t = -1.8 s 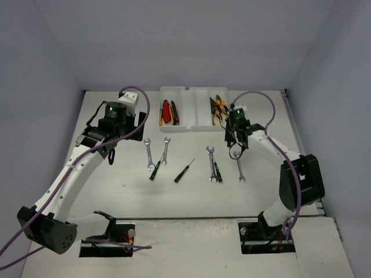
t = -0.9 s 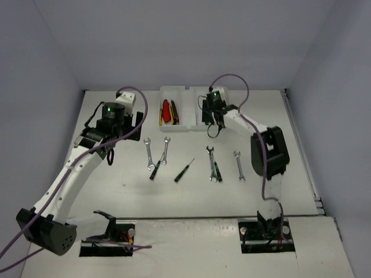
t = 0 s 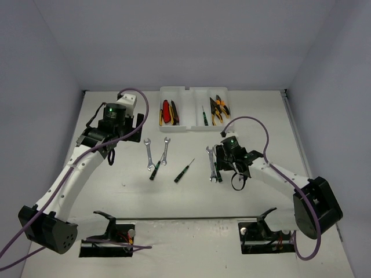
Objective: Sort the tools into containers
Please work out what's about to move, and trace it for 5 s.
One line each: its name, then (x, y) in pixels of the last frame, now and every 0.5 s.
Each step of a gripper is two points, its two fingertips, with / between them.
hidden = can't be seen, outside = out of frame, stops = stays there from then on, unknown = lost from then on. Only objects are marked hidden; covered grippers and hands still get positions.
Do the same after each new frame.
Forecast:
green and black screwdriver: (217, 170) (217, 170) (214, 150) (209, 123) (199, 115) hidden (200, 116) stops
green and black screwdriver: (184, 171) (184, 171) (184, 171) (184, 171) (184, 171) (184, 171) (184, 171) (186, 172) (191, 162) (199, 113) (202, 109)
robot's right gripper: (217, 166)/(226, 165) (215, 171)/(223, 170) (221, 168)/(224, 168) (207, 118)/(210, 117) (201, 114)/(207, 114) (198, 126)/(206, 126) (188, 162)/(198, 163) (185, 169)/(191, 170) (190, 162)/(193, 162) (201, 101)/(204, 101) (198, 111)/(205, 110)

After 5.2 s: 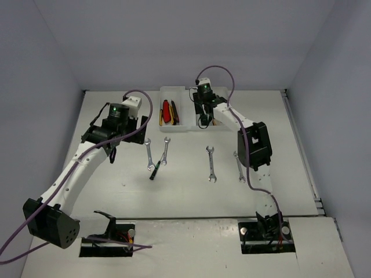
green and black screwdriver: (157, 167) (157, 167) hidden hidden (175, 151) (189, 144) (193, 143) (195, 131) (204, 116) stops
robot's left gripper: (123, 132)/(143, 136) (145, 154)/(162, 162) (147, 177)/(158, 180) (155, 175)/(158, 176) (168, 165)/(171, 166) (186, 157)/(188, 158) (188, 157)/(191, 158) (170, 148)/(186, 152) (118, 121)/(141, 121) (112, 128)/(136, 130) (113, 128)/(136, 129)
robot's right gripper: (199, 110)/(207, 108) (214, 124)/(225, 123) (223, 141)/(234, 140) (222, 145)/(233, 144) (205, 149)/(217, 148) (191, 146)/(201, 145) (185, 147)/(192, 146) (189, 133)/(192, 133) (199, 110)/(202, 110) (206, 118)/(214, 118) (206, 158)/(215, 157)

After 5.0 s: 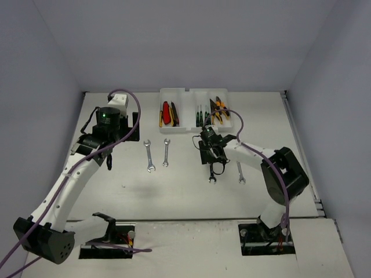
large silver wrench: (212, 164) (211, 164) (205, 162) (192, 137) (185, 110) (189, 111) stops
medium silver wrench: (239, 167) (239, 167) (239, 167) (239, 167) (239, 167) (239, 167) (239, 167) (239, 167) (235, 166) (220, 162) (188, 149)
robot's right gripper: (205, 161)/(214, 159) (206, 165)/(213, 165) (205, 162)/(208, 162) (186, 136)/(189, 136) (186, 110)/(189, 110) (186, 109)/(191, 109) (197, 116)/(206, 115) (233, 155)/(244, 155) (234, 163)/(241, 164) (216, 158)/(219, 158) (188, 147)/(190, 146)

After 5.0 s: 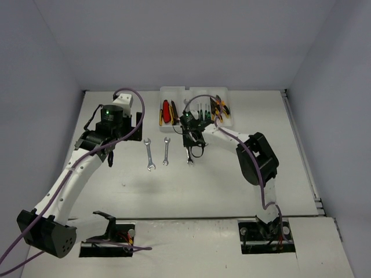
medium silver wrench: (188, 149) (182, 123) (188, 113) stops
large silver wrench: (149, 155) (149, 155) (149, 155) (149, 155) (149, 155) (149, 155) (149, 154) (160, 130) (180, 117) (187, 110) (184, 112)
robot's left gripper: (116, 128)/(139, 131) (116, 128)/(139, 131) (117, 129)/(140, 131) (130, 143)/(149, 142) (138, 154)/(154, 153) (143, 155)/(152, 154) (147, 154)/(149, 154) (161, 127)/(163, 127) (182, 114)/(184, 114) (188, 107)/(190, 107) (182, 107)/(193, 107)
robot's right gripper: (186, 145)/(189, 145) (180, 108)/(183, 108) (186, 106)/(195, 106) (203, 106)/(214, 106) (228, 136)/(241, 137) (230, 141)/(243, 141) (232, 142)/(244, 142) (236, 141)/(249, 142) stops

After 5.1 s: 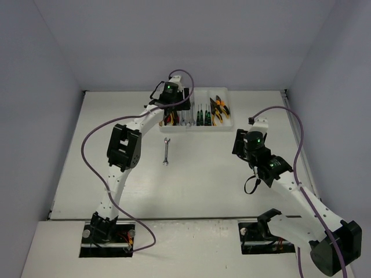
small silver wrench: (166, 151) (166, 151) (166, 151) (166, 151) (167, 151) (175, 138) (189, 116) (187, 112) stops
robot's left gripper: (179, 106)/(190, 106) (158, 114)/(173, 114) (156, 149)/(166, 150) (163, 150)/(170, 151) (167, 149)/(169, 149) (176, 134)/(178, 134) (190, 111)/(192, 111) (183, 108)/(193, 107) (168, 93)/(182, 93) (103, 130)/(127, 130) (76, 158)/(104, 153)
robot's right gripper: (236, 143)/(249, 144) (236, 143)/(249, 144) (236, 144)/(249, 145) (236, 144)/(249, 146) (236, 144)/(249, 146) (236, 144)/(249, 146) (236, 144)/(249, 146) (236, 145)/(249, 146) (238, 140)/(254, 142) (249, 135)/(275, 139) (260, 140)/(287, 145)

